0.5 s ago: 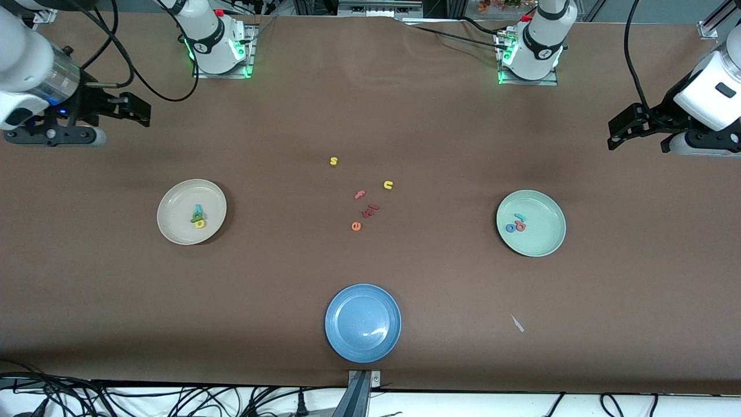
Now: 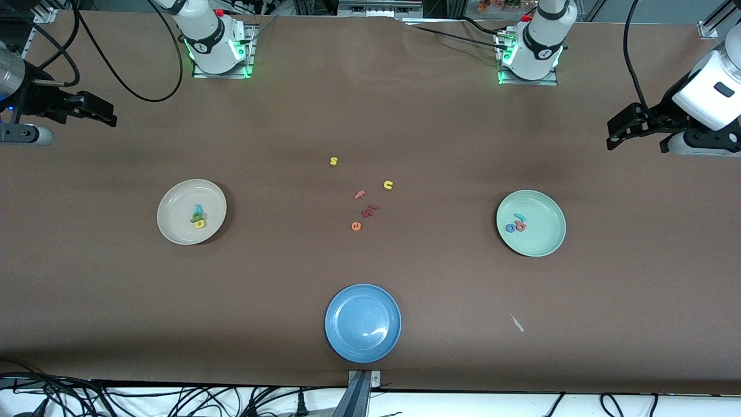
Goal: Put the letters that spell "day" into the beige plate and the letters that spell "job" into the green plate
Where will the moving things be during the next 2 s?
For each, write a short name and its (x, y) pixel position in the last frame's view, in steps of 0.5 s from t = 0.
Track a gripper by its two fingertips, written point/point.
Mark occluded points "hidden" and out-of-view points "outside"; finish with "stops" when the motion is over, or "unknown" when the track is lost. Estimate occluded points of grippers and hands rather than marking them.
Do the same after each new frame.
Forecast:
robot's left gripper: (610, 145)/(659, 147) (595, 143)/(646, 148) stops
robot's right gripper: (68, 120)/(114, 122) (68, 126)/(113, 127) (67, 134)/(112, 135) stops

